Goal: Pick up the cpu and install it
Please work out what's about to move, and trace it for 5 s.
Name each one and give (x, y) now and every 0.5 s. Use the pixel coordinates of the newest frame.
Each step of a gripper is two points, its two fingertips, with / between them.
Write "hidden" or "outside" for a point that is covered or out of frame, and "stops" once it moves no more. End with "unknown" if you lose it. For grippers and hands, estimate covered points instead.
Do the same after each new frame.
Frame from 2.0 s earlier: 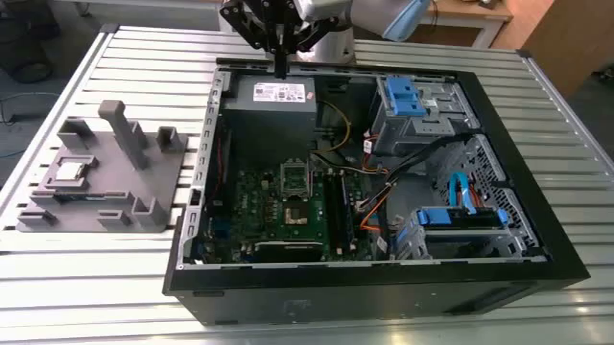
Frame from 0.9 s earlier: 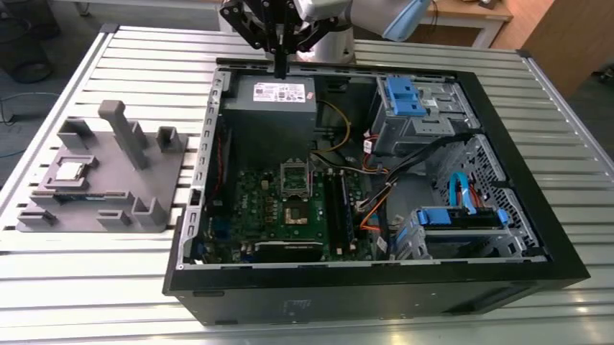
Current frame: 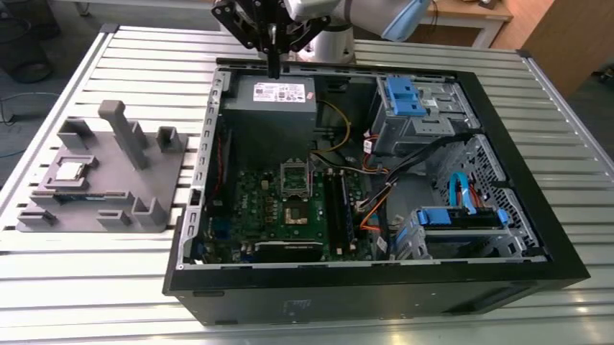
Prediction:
gripper: (274, 85)/(274, 85) (269, 85)/(268, 85) (263, 85)/(263, 85) (259, 85)/(259, 85) (255, 85)/(255, 85) (251, 85)/(251, 85) (247, 85)/(247, 85) (244, 85)/(244, 85) stops

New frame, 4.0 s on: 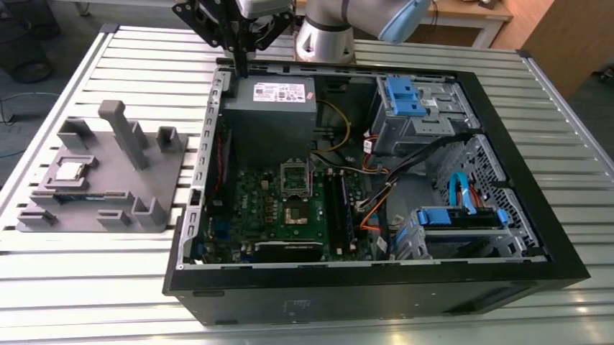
gripper: (244, 85)/(243, 85) (244, 85)/(243, 85) (241, 85)/(241, 85) (235, 85)/(234, 85) (228, 86)/(228, 86) (222, 86)/(222, 86) (215, 86)/(215, 86) (207, 86)/(207, 86) (201, 86)/(200, 86) (194, 86)/(193, 86) (189, 86)/(189, 86)

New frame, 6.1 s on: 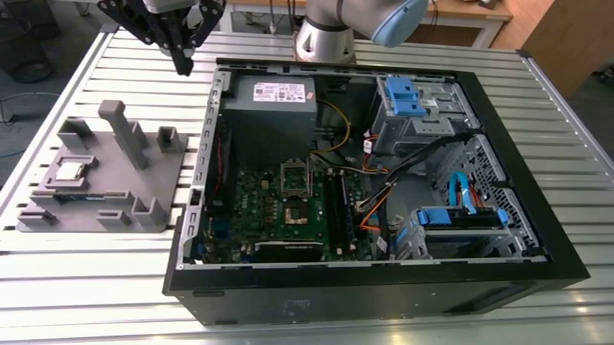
gripper: (186, 86)/(186, 86) (182, 86)/(181, 86) (179, 86)/(179, 86) (178, 86)/(177, 86) (174, 86)/(174, 86) (173, 86)/(172, 86) (173, 87)/(172, 87) (172, 87)/(172, 87) (168, 87)/(168, 87) (161, 88)/(160, 88) (152, 88)/(152, 88)

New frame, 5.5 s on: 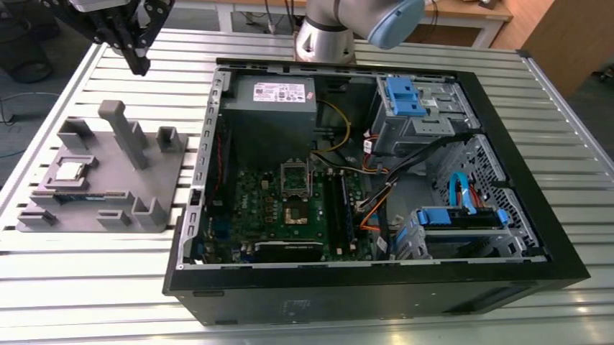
gripper: (143, 88)/(143, 88) (136, 89)/(135, 89) (129, 89)/(129, 89) (122, 89)/(121, 89) (115, 89)/(114, 89) (106, 89)/(106, 89) (95, 90)/(95, 90) (83, 90)/(83, 90) (71, 91)/(71, 91) (60, 91)/(59, 91) (52, 92)/(51, 92)

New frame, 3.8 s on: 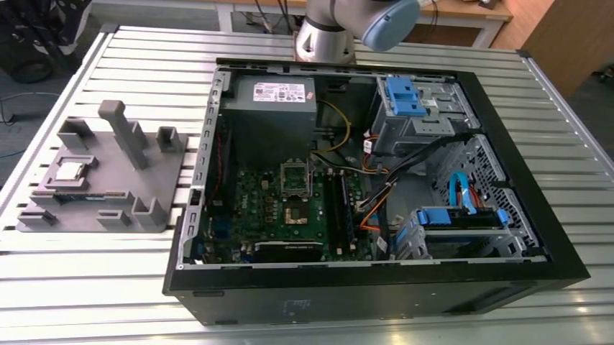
gripper: (76, 90)/(75, 90) (64, 91)/(64, 91) (54, 91)/(54, 91) (48, 93)/(48, 93) (46, 95)/(45, 95) (46, 95)/(45, 95) (47, 98)/(47, 98) (51, 103)/(50, 103) (53, 107)/(53, 107) (55, 109)/(54, 109) (57, 113)/(56, 113)

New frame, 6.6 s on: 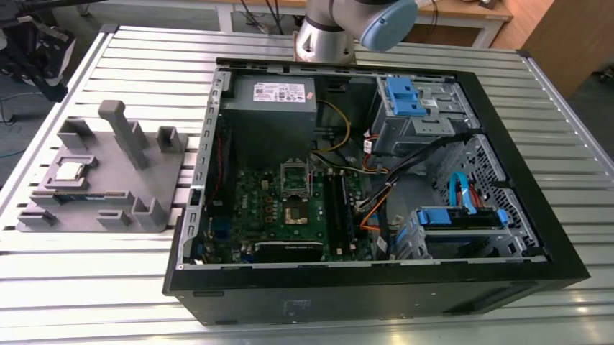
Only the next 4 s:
gripper: (62, 120)/(61, 120) (63, 121)/(62, 121) (65, 126)/(65, 126) (69, 131)/(68, 131) (71, 135)/(70, 135) (72, 136)/(71, 136) (73, 138)/(72, 138) (75, 140)/(74, 140) (76, 142)/(75, 142)

